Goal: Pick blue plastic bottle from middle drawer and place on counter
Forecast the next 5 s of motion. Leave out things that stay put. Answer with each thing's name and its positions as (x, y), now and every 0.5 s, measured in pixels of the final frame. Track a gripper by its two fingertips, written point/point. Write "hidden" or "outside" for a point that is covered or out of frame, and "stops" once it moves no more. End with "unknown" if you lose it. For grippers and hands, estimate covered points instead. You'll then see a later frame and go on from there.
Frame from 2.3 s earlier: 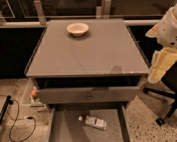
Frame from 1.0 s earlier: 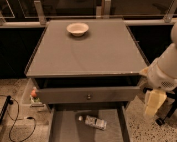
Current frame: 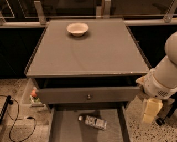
robot gripper: (136, 81)/(145, 125) (129, 95)/(137, 135) (125, 100)/(130, 137) (121, 103)/(124, 139) (114, 108)/(115, 140) (113, 111)/(115, 141) (111, 111)/(111, 141) (107, 110)/(105, 140) (104, 111)/(101, 139) (102, 113)/(98, 138) (100, 115)/(97, 133)

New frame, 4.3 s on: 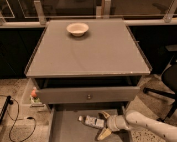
blue plastic bottle: (93, 122) (93, 122) (93, 122) (93, 123) (93, 124) (94, 129) (97, 132) (99, 127) (108, 110) (116, 95) (116, 92)
robot gripper: (102, 112)/(99, 139) (101, 115)/(98, 135) (99, 117)/(97, 131) (99, 118)/(97, 131) (99, 118)/(98, 131) (100, 122)/(100, 137) (103, 124)/(103, 141) (105, 119)/(106, 137) (115, 102)/(115, 120) (123, 87)/(123, 106) (123, 84)/(123, 103)

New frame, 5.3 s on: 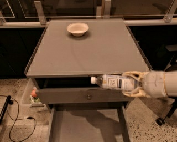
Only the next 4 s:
blue plastic bottle: (116, 82) (110, 68) (107, 60) (106, 55) (105, 50) (105, 50) (105, 50) (105, 51) (106, 52)
robot gripper: (122, 74)/(123, 92) (117, 60)/(118, 77) (114, 52)/(114, 68) (113, 48)/(112, 63) (113, 45)/(110, 58) (113, 45)/(110, 58) (113, 45)/(110, 58) (113, 44)/(111, 60) (116, 41)/(113, 69)

